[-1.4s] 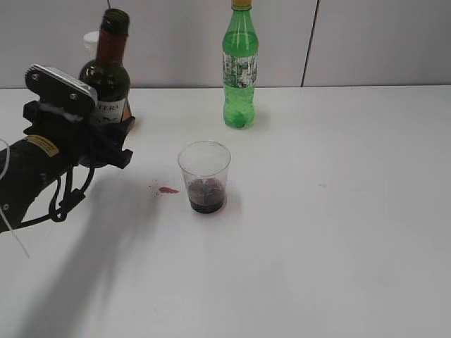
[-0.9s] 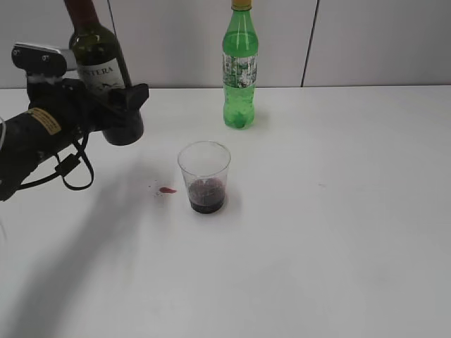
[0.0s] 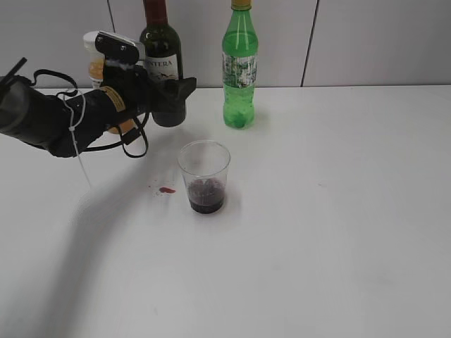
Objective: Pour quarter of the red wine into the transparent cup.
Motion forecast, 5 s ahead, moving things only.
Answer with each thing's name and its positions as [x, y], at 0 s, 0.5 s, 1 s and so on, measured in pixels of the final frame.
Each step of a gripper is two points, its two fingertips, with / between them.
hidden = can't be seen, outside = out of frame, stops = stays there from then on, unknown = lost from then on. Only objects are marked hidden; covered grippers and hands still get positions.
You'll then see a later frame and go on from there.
dark red wine bottle: [163, 68] [167, 79] [169, 86] [169, 88] stops
robot's left gripper: [167, 70]/[191, 80] [170, 83]/[194, 93] [171, 94]/[194, 103] [171, 93]/[195, 102] [168, 69]/[197, 80] [159, 69]/[188, 81] [142, 67]/[172, 79] [107, 71]/[141, 84] [51, 98]/[90, 112] outside/[15, 158] outside

